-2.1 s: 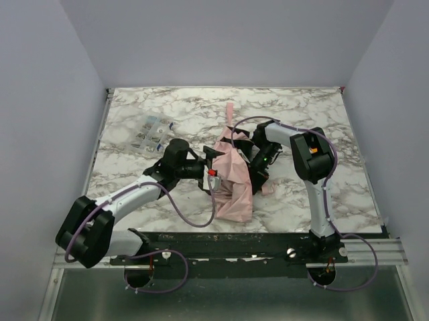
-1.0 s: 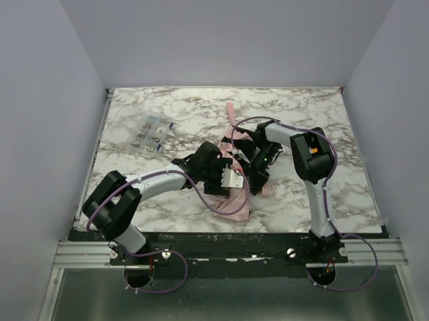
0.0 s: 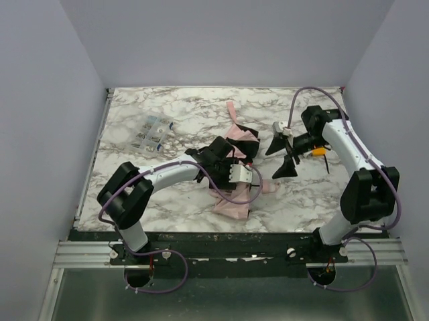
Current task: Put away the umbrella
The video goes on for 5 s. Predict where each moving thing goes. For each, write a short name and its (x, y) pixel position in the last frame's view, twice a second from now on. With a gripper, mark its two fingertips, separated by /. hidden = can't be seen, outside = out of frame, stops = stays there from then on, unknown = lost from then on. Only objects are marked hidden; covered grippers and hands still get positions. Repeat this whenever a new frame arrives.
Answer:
pink folding umbrella: (237, 173) (238, 170) (239, 168) (242, 168) (242, 167) (242, 167) (242, 166) (243, 166) (245, 163) (248, 161) (248, 159)
robot's left gripper: (226, 171)/(224, 186) (228, 174)/(232, 186) (229, 177)/(236, 188) (233, 176)/(240, 188) (233, 176)/(240, 189) (231, 156)/(240, 173) (221, 189)/(227, 214) (233, 182)/(237, 206) (236, 179)/(240, 200) (238, 179)/(241, 191) (238, 180)/(240, 187)
robot's right gripper: (271, 176)/(265, 155) (260, 190)/(254, 166) (252, 193)/(247, 169) (249, 198)/(243, 174) (250, 191)/(245, 173) (248, 186)/(245, 179) (247, 187)/(245, 180) (248, 187)/(246, 181) (250, 188)/(248, 181) (257, 193)/(251, 179) (258, 193)/(251, 171)

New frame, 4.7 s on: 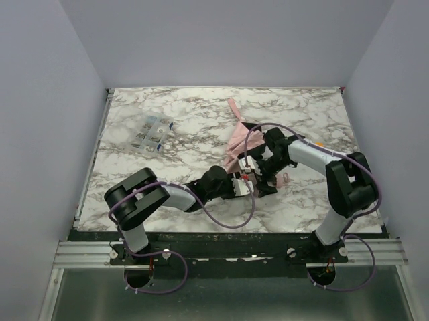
pink folding umbrella: (248, 160) (247, 158) (246, 157) (245, 157) (244, 157) (244, 157) (243, 158) (243, 158) (245, 162) (249, 168) (252, 172)
robot's left gripper: (238, 180)/(240, 188) (239, 180)/(241, 187) (241, 180)/(242, 187) (240, 180)/(241, 186) (235, 179)/(238, 189) (236, 180)/(240, 191) (215, 159)/(227, 174) (221, 131)/(233, 131) (229, 151)/(231, 151) (235, 176)/(237, 176) (235, 180)/(241, 181)
robot's right gripper: (258, 196)/(251, 178) (258, 199)/(252, 176) (253, 190)/(248, 166) (245, 187)/(242, 169) (244, 188)/(240, 168) (250, 185)/(248, 175) (251, 184)/(249, 177) (251, 184)/(249, 177) (252, 185)/(250, 179) (256, 190)/(254, 184) (258, 194)/(255, 188)

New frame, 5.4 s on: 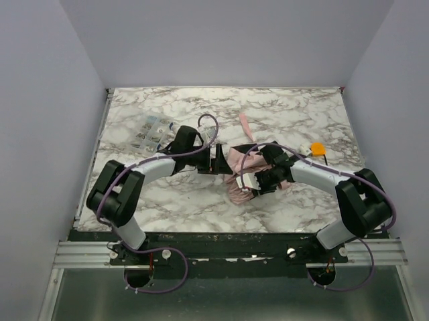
pink folding umbrella: (251, 172) (250, 172) (252, 173) (252, 173) (251, 173) (250, 173) (250, 175) (252, 178) (255, 185) stops
robot's left gripper: (220, 172)/(233, 172) (237, 144)/(243, 144) (243, 175)/(245, 175) (241, 181)/(243, 181) (224, 154)/(236, 156) (226, 155)/(238, 153) (230, 159)/(239, 157) (247, 172)/(247, 172) (257, 188)/(258, 188) (237, 154)/(243, 154) (211, 167)/(222, 182)
robot's right gripper: (258, 194)/(255, 188) (257, 194)/(255, 188) (257, 194)/(254, 187) (256, 194)/(254, 188) (257, 195)/(254, 189) (257, 196)/(254, 189) (257, 198)/(254, 192) (256, 198)/(253, 192) (260, 208)/(257, 202) stops

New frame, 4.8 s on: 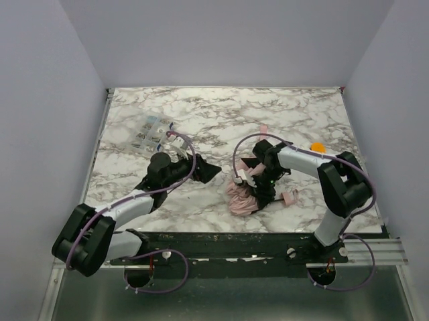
robot's left gripper: (207, 160)/(221, 167) (226, 181)/(233, 206) (240, 185)/(241, 210) (243, 185)/(244, 208) (245, 194)/(246, 203) (245, 192)/(246, 201) (245, 192)/(246, 200) (245, 191)/(246, 199) (242, 189)/(245, 203) (230, 181)/(236, 204) (244, 180)/(246, 203)
robot's right gripper: (259, 208)/(257, 203) (258, 209)/(256, 205) (257, 209)/(256, 205) (257, 209)/(256, 205) (261, 210)/(257, 199) (269, 184)/(267, 163) (258, 191)/(252, 167) (256, 192)/(251, 177) (253, 190)/(252, 188) stops

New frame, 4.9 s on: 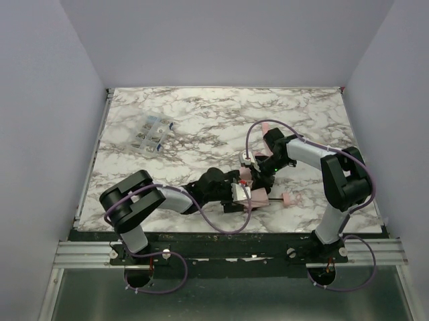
pink folding umbrella: (256, 185) (260, 182) (261, 179) (261, 179) (262, 179) (262, 179) (262, 179) (262, 179) (262, 179) (263, 178) (265, 182)
robot's left gripper: (242, 180)/(245, 203) (249, 188)/(250, 201) (250, 189)/(251, 201) (250, 189)/(251, 201) (252, 190)/(252, 200) (253, 190)/(252, 200) (253, 190)/(253, 200) (253, 190)/(253, 200) (253, 190)/(253, 200) stops
robot's right gripper: (252, 190)/(251, 188) (258, 196)/(254, 182) (273, 163)/(277, 147) (266, 143)/(279, 146) (261, 139)/(262, 140) (249, 136)/(254, 137) (248, 141)/(258, 135) (245, 147)/(248, 145) (234, 142)/(234, 141) (253, 141)/(260, 130) (263, 172)/(264, 170)

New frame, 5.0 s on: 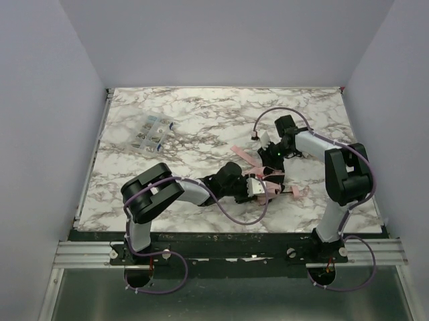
pink folding umbrella: (265, 182) (267, 179) (269, 176) (268, 174) (267, 173) (265, 172) (263, 171) (260, 170) (258, 169) (259, 169) (260, 173)
robot's left gripper: (254, 188)/(255, 197) (256, 186)/(258, 194) (255, 187)/(257, 194) (256, 185)/(258, 192) (257, 185)/(259, 191) (257, 185)/(259, 189) (257, 183)/(261, 188) (241, 179)/(251, 187) (213, 176)/(228, 185) (227, 182)/(234, 206) (249, 173)/(251, 195)
robot's right gripper: (263, 171)/(264, 170) (265, 181)/(265, 179) (261, 153)/(270, 141) (292, 160)/(297, 138) (281, 193)/(276, 167) (271, 194)/(266, 171) (266, 184)/(265, 178) (258, 184)/(256, 179) (258, 185)/(256, 180) (258, 186)/(255, 181) (259, 191)/(257, 187)

